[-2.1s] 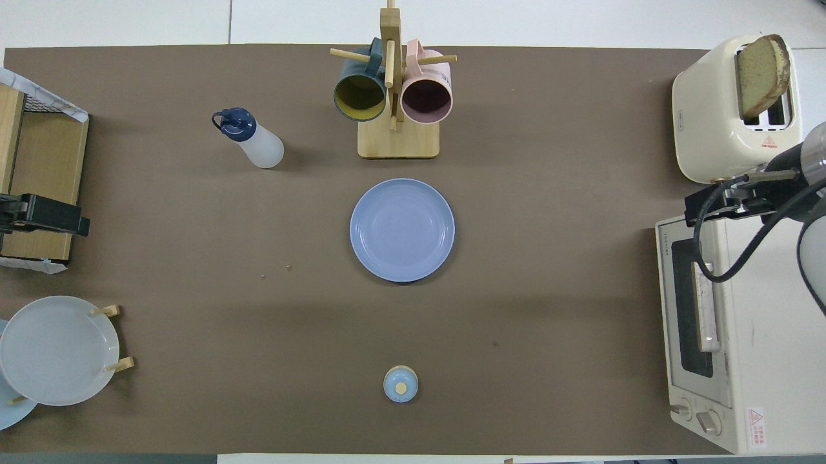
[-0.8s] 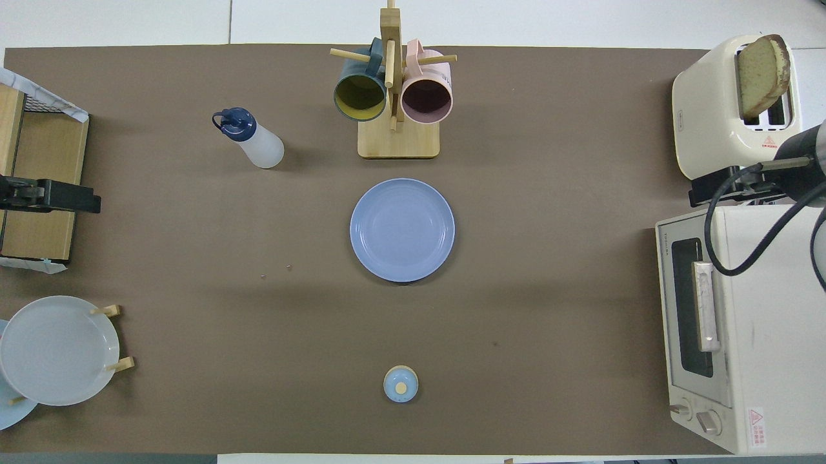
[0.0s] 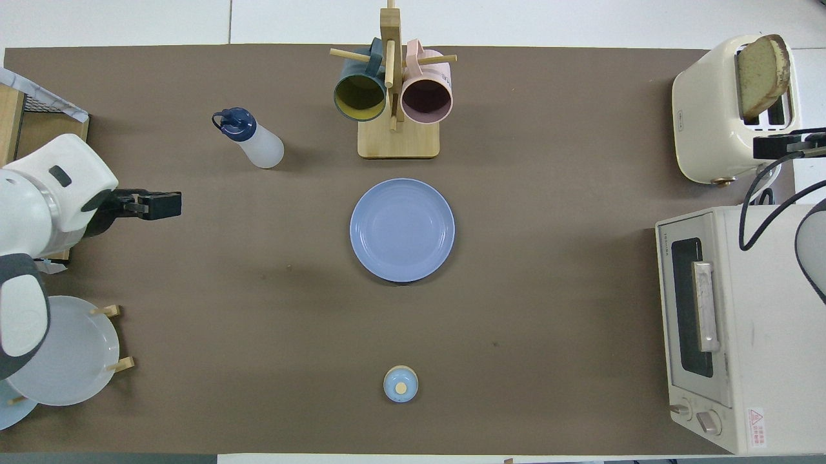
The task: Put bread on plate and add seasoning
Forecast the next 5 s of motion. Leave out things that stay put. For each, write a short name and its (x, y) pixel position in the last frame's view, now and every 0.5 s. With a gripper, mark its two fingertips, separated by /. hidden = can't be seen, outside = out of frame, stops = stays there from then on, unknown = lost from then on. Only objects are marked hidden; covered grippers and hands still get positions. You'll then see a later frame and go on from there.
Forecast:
slice of bread: (763, 77) (763, 77) (763, 77) (764, 77) (768, 76) (759, 80) (685, 110) (622, 136) (490, 181) (403, 215) (389, 223)
robot's left gripper: (175, 196)/(115, 190) (225, 198)/(173, 195) (265, 193)/(218, 189) (291, 190)/(248, 189) (281, 173)/(236, 173) (284, 164)/(240, 167) (283, 148)/(237, 150) (278, 140)/(232, 143) (279, 142)/(233, 145) (279, 143)/(234, 146) (269, 139)/(243, 140)
robot's right gripper: outside/(759, 142) (817, 106)/(755, 115) (821, 76)/(763, 87) (803, 70)/(757, 80) (800, 59)/(793, 61) (808, 47)/(802, 49) (760, 59)/(754, 62) (596, 125)/(591, 126) (475, 170)/(470, 171) (419, 197)/(415, 198) (398, 211)/(394, 211)

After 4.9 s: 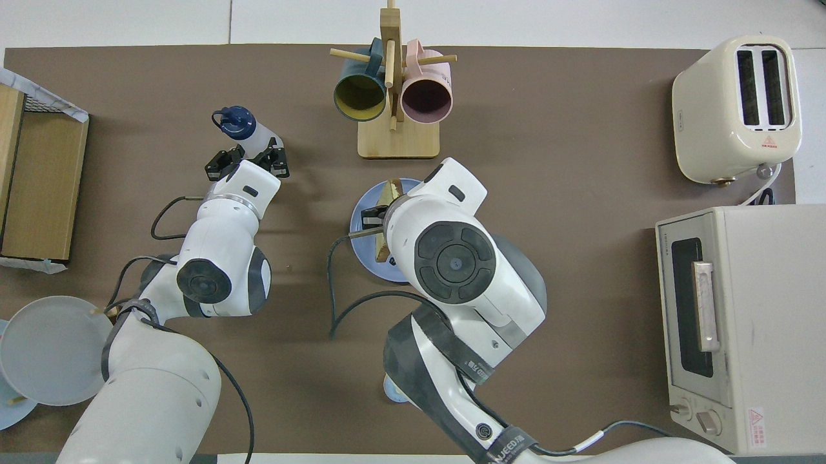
slice of bread: (390, 222) (386, 229) (383, 236) (396, 241) (409, 245) (415, 246) (414, 245) stops
seasoning bottle with blue cap: (252, 138) (246, 135) (245, 127) (228, 90) (202, 86) (189, 94) (168, 139) (166, 182) (179, 205) (193, 221) (202, 248)
robot's left gripper: (271, 139)/(243, 141) (263, 137)/(241, 139) (257, 123)/(236, 124) (248, 102)/(226, 104) (219, 95)/(195, 94) (204, 124)/(180, 117) (172, 171)/(151, 156) (165, 211)/(150, 192) (174, 233)/(164, 210) (184, 246)/(178, 222) (182, 270)/(181, 244)
robot's right gripper: (401, 208)/(397, 208) (398, 218)/(394, 218) (412, 231)/(408, 231) (425, 233)/(421, 233) (439, 240)/(435, 240) (450, 243)/(446, 243) (447, 241)/(444, 241) (450, 236)/(446, 236) (463, 238)/(429, 232) (461, 235)/(412, 227) (445, 230)/(390, 218)

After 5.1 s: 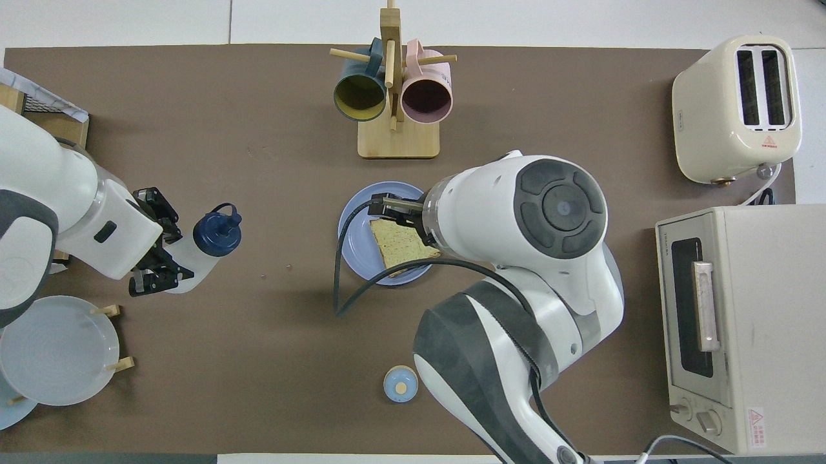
seasoning bottle with blue cap: (203, 251) (217, 262) (223, 269) (228, 271) stops
robot's left gripper: (184, 272)/(184, 246) (200, 286)/(201, 260) (209, 293)/(210, 267) (211, 290)/(211, 264) (215, 288)/(215, 263) (216, 291)/(216, 265) (219, 290)/(219, 264) stops
robot's right gripper: (443, 228)/(387, 215) (396, 230)/(333, 205) (345, 242)/(275, 217) (316, 246)/(262, 230) (294, 252)/(252, 241) (292, 248)/(260, 239) (286, 254)/(256, 248) (285, 252)/(257, 246) (282, 250)/(260, 245) (277, 248)/(266, 245) (277, 246)/(267, 244)

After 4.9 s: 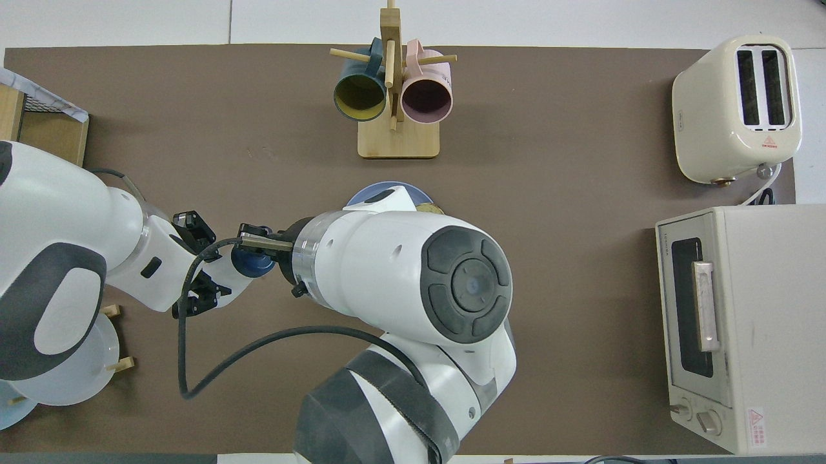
robot's right gripper: (277, 246)/(267, 244) (277, 244)/(267, 241) (279, 240)/(270, 235) (279, 233)/(270, 230) (281, 232)/(271, 230) (277, 230)/(268, 227) (279, 228)/(271, 223) (277, 224)/(270, 218) (271, 215)/(265, 209) (276, 197)/(272, 191) (302, 211)/(272, 178)

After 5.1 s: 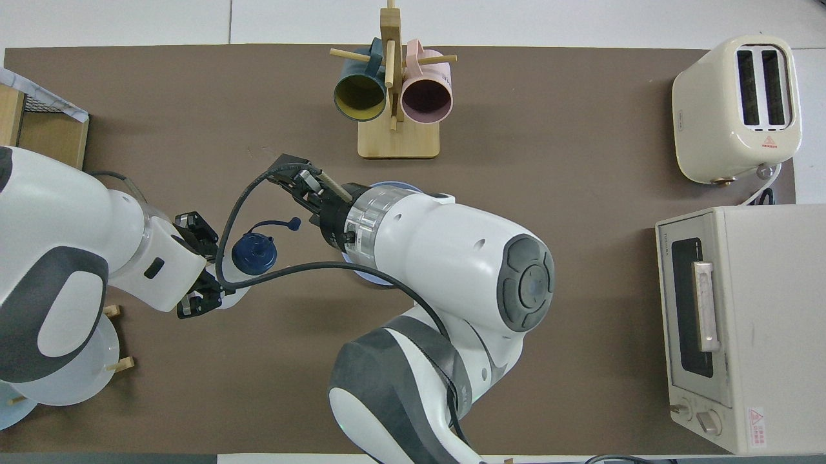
seasoning bottle with blue cap: (240, 268) (245, 265) (254, 264) (277, 259) (304, 251) (309, 242) (329, 238) (335, 240) (331, 244) (322, 236) (299, 214)
robot's left gripper: (227, 288)/(225, 263) (233, 286)/(230, 261) (236, 284)/(232, 258) (244, 274)/(240, 248) (279, 256)/(277, 231) (295, 253)/(296, 227) (314, 245)/(319, 221) (314, 247)/(321, 223) (316, 252)/(323, 228) (309, 246)/(317, 223) (268, 208)/(276, 183)
robot's right gripper: (319, 215)/(279, 177) (451, 203)/(399, 183) (617, 204)/(556, 198) (748, 219)/(677, 220) (767, 213)/(696, 214) (792, 208)/(721, 209) stops

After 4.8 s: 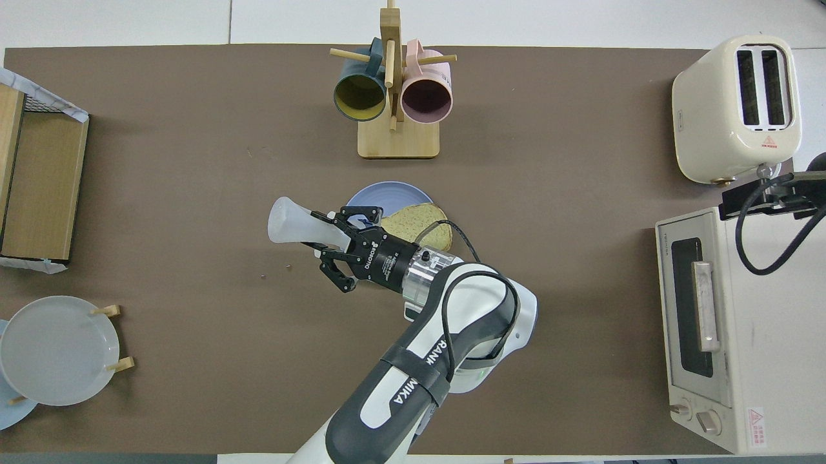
seasoning bottle with blue cap: (318, 229) (278, 197) (346, 243) (307, 210) (284, 188) (334, 225) (344, 235) (296, 192) (314, 200) (320, 222) (300, 218)
robot's left gripper: (298, 232)/(306, 208) (264, 199)/(271, 174) (336, 248)/(347, 225) (303, 222)/(312, 198) (260, 189)/(267, 164) (331, 237)/(341, 214) (320, 232)/(330, 209) (275, 193)/(282, 169) (317, 225)/(324, 203) (302, 231)/(304, 209) (280, 227)/(275, 203)

